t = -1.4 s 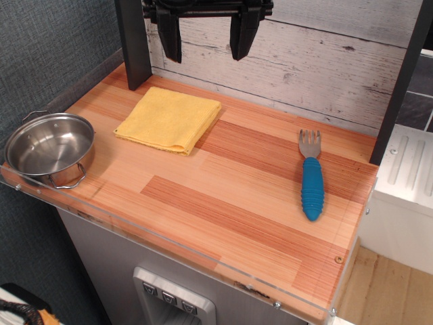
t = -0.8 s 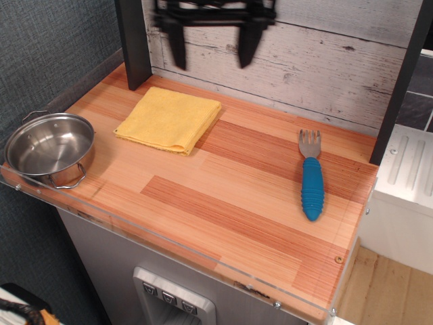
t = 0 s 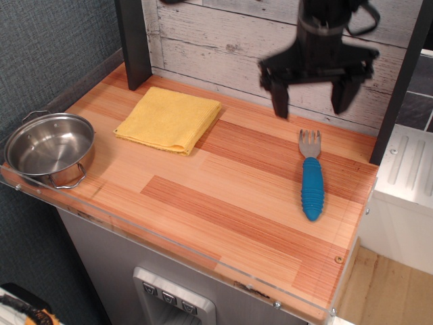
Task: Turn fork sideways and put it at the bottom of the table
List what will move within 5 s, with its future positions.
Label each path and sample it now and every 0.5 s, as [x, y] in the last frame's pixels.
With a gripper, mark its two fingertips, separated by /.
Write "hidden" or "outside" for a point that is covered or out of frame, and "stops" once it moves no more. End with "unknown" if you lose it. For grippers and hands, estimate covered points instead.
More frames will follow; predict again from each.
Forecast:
blue-handled fork: [311, 175] [311, 175] [311, 175] [312, 175] [310, 171] [298, 150] [252, 141] [216, 167] [196, 184] [191, 196] [190, 209]
black robot gripper: [284, 118]/[338, 114] [295, 156]/[348, 152] [296, 175]/[346, 177] [298, 182]/[335, 182] [297, 181]/[325, 180] [286, 163]/[312, 158] [246, 158]/[265, 144] [218, 188]/[233, 170] [199, 206]/[212, 186] [194, 218]/[206, 197] [194, 229]/[206, 208]

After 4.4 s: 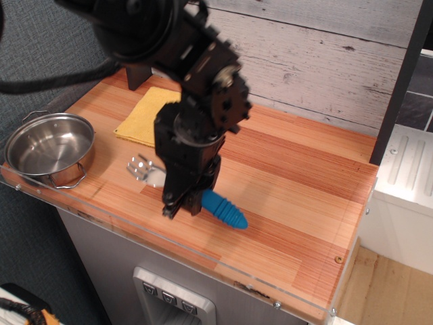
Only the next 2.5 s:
blue-handled fork: [191, 193] [190, 206] [191, 211] stops
black robot gripper: [194, 215]/[206, 195] [194, 227]/[206, 206] [185, 237]/[206, 202] [185, 198]/[218, 167] [187, 151]/[232, 135] [190, 112]/[244, 109]

